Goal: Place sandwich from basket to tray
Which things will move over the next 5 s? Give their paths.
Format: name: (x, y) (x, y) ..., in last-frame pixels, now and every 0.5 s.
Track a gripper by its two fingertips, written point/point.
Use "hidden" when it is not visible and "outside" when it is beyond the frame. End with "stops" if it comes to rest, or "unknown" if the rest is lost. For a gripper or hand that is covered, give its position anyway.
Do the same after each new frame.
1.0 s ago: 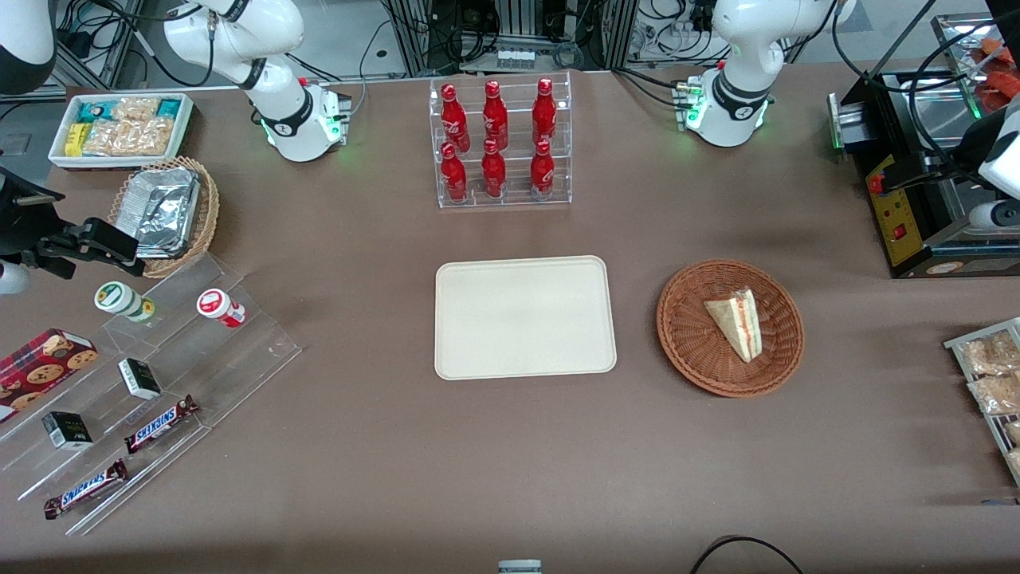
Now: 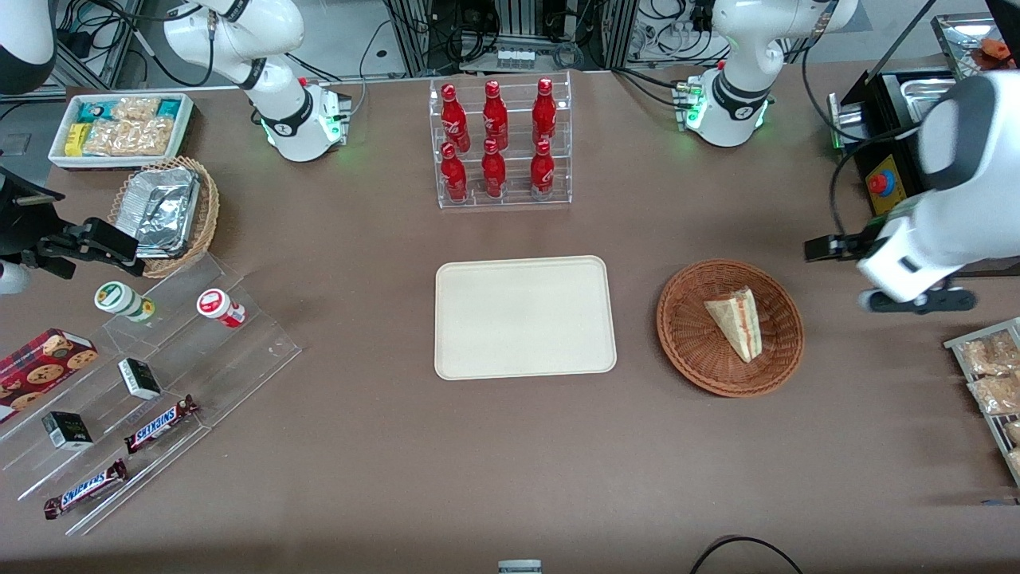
triangular sandwich: (736, 322) (736, 322) (736, 322) (736, 322) (736, 322) (735, 325) (714, 325) (643, 326) (564, 331) (531, 323) (520, 314)
gripper: (810, 257)/(867, 254) (749, 292)/(798, 293) (735, 306)/(777, 292) (729, 315)/(764, 294) (725, 311)/(754, 293) (735, 310)/(745, 304) (714, 305)/(724, 301) (646, 302)/(654, 301) (562, 307)/(569, 306) (528, 299)/(534, 298) (517, 292)/(523, 291)

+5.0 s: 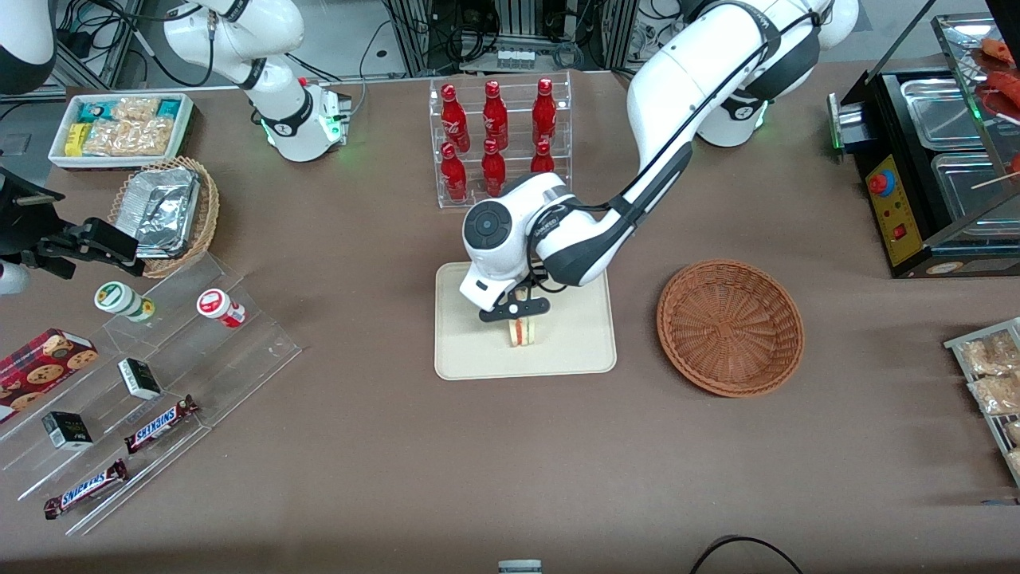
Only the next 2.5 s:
gripper: (517, 292)/(523, 291) (509, 293)/(523, 291) (496, 302)/(538, 291) (521, 300)/(569, 284) (614, 322)/(663, 304) (689, 310)/(743, 296)

